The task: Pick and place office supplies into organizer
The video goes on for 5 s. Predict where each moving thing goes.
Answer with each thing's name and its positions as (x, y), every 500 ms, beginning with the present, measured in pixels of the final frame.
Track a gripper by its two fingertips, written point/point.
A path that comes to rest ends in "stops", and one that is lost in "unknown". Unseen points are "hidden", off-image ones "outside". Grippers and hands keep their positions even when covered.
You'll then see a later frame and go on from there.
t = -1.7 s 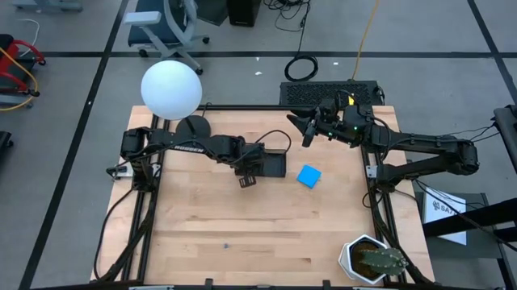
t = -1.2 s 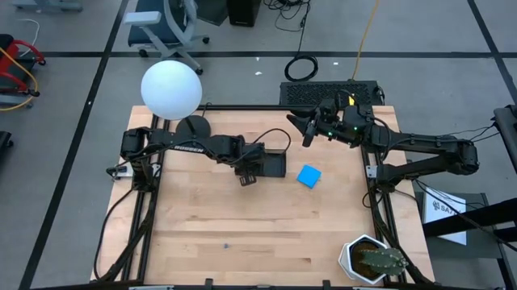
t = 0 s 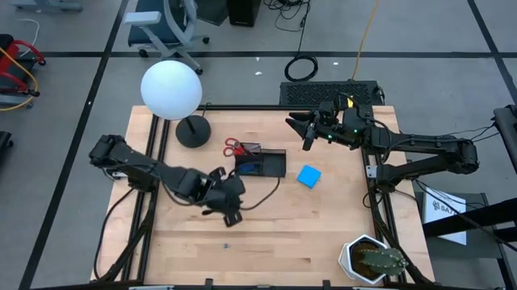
robot's left gripper: (238, 190)/(242, 200) (228, 222)/(227, 233) (221, 237)/(219, 248) (223, 239)/(222, 250) (225, 237)/(224, 247) (227, 239)/(226, 249) (225, 239)/(224, 250) (226, 241)/(225, 251) (224, 240)/(223, 250) (223, 243)/(223, 246) (224, 241)/(223, 244)

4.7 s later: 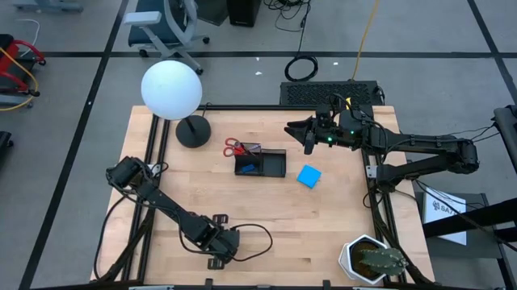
robot's left gripper: (223, 243)/(223, 247) (225, 232)/(225, 236) (233, 204)/(233, 207) (239, 175)/(240, 179) (244, 166)/(244, 169) (244, 159)/(244, 162) (247, 159)/(248, 164) (249, 158)/(251, 167) (255, 149)/(258, 158) (259, 153)/(262, 161) (259, 153)/(262, 162)
robot's right gripper: (284, 127)/(287, 123) (284, 126)/(287, 122) (286, 118)/(288, 115) (286, 117)/(288, 113) (287, 120)/(290, 117) (288, 123)/(290, 119) (289, 122)/(293, 118) (289, 129)/(293, 125) (303, 153)/(308, 149) (310, 165)/(314, 164) (312, 171)/(316, 171)

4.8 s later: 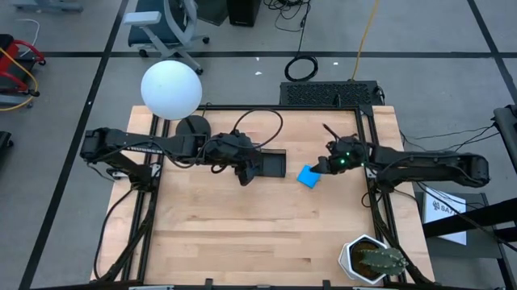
blue sticky note pad: (309, 176) (309, 176) (309, 176) (307, 176) (302, 176) (300, 176) stops
robot's right gripper: (308, 169)/(312, 170) (316, 172)/(320, 172) (318, 168)/(323, 169) (316, 172)/(320, 172) (312, 170)/(313, 170) (305, 164)/(305, 164) (303, 167)/(304, 167) (304, 171)/(308, 170) (307, 174)/(312, 174) (307, 170)/(313, 170) (302, 172)/(307, 172)

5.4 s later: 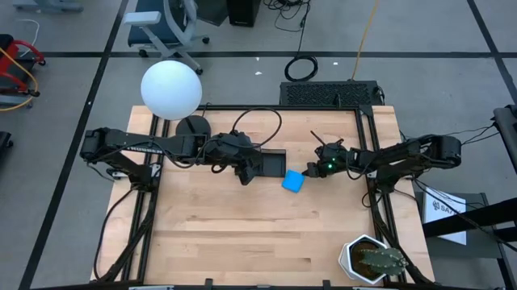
robot's left gripper: (259, 153)/(262, 161) (253, 179)/(252, 189) (279, 191)/(280, 200) (284, 190)/(287, 197) (287, 191)/(291, 197) (297, 190)/(301, 196) (287, 189)/(291, 196) (287, 180)/(291, 187) stops

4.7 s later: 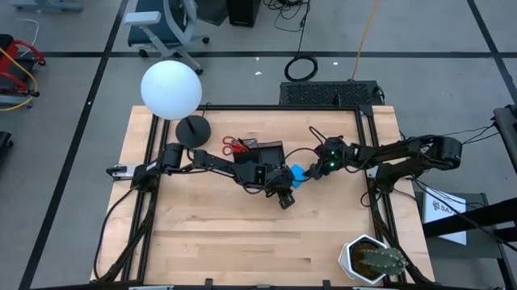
blue sticky note pad: (296, 176) (293, 175) (292, 175) (291, 175) (282, 166) (274, 157) (267, 151) (269, 156) (270, 160) stops
robot's left gripper: (287, 184)/(291, 191) (288, 184)/(292, 191) (289, 185)/(292, 193) (287, 177)/(290, 186) (264, 148)/(269, 156) (247, 132)/(253, 141) (241, 131)/(247, 140) (242, 131)/(247, 140) (242, 131)/(248, 140) (242, 131)/(248, 141) (234, 133)/(237, 143)
robot's right gripper: (308, 180)/(313, 178) (304, 183)/(308, 181) (300, 180)/(300, 180) (292, 177)/(292, 177) (286, 159)/(286, 159) (278, 149)/(278, 149) (267, 152)/(267, 152) (267, 153)/(270, 154) (266, 145)/(269, 148) (268, 136)/(269, 138) (271, 128)/(269, 129)

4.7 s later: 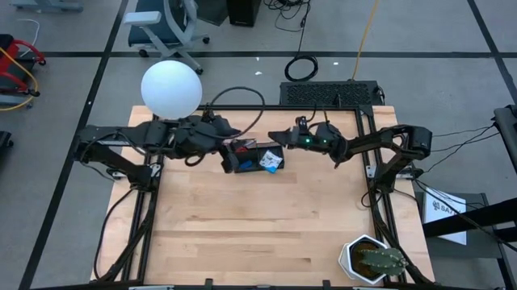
robot's left gripper: (240, 131)/(245, 141) (226, 128)/(229, 138) (225, 128)/(228, 137) (224, 134)/(225, 144) (205, 119)/(206, 129) (198, 113)/(200, 123) (183, 110)/(185, 119) (187, 123)/(188, 132) (181, 137)/(180, 147) (171, 139)/(168, 149) (181, 147)/(178, 155)
robot's right gripper: (268, 133)/(268, 135) (271, 128)/(269, 129) (273, 127)/(270, 129) (284, 140)/(280, 138) (310, 130)/(307, 123) (314, 120)/(315, 109) (321, 120)/(322, 109) (328, 118)/(329, 107) (343, 117)/(344, 106) (351, 122)/(351, 112) (369, 131)/(366, 121)

